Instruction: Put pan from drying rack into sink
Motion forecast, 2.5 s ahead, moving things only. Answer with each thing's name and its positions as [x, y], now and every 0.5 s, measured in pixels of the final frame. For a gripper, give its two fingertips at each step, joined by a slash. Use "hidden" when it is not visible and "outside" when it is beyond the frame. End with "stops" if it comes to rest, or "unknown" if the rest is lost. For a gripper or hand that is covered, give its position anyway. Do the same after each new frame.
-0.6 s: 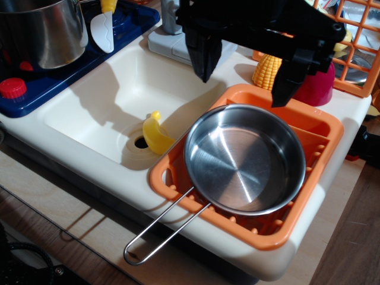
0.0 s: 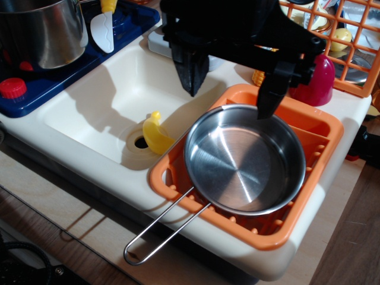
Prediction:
steel pan with wire handle: [243, 162] [243, 162] [243, 162] [242, 160] [225, 127] [195, 65]
black robot gripper: [194, 96]/[264, 119] [181, 126]/[243, 146] [175, 140]/[229, 156] [179, 145]/[200, 151] [170, 111]/[180, 115] [144, 44]/[151, 48]

